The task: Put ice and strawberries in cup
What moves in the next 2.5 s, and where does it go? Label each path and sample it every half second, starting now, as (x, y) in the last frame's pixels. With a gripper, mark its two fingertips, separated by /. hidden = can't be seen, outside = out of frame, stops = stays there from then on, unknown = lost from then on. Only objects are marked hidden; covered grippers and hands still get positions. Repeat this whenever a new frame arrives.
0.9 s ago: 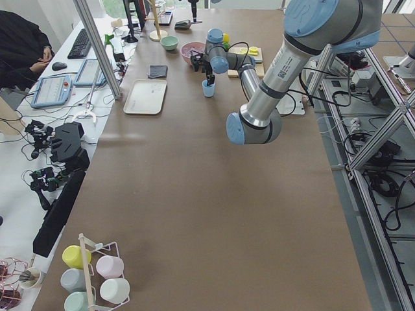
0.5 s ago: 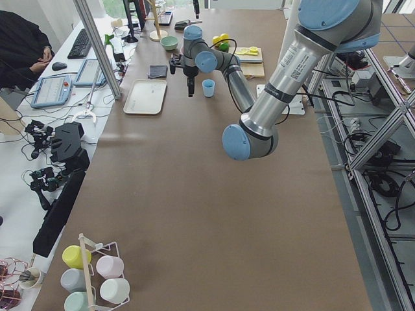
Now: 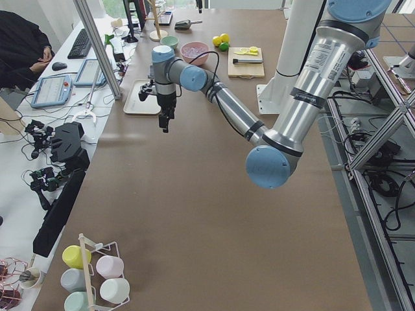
robot's left gripper: (166, 134)/(172, 121) (164, 178)/(173, 160) (179, 209)/(187, 188) (179, 211)/(187, 190) stops

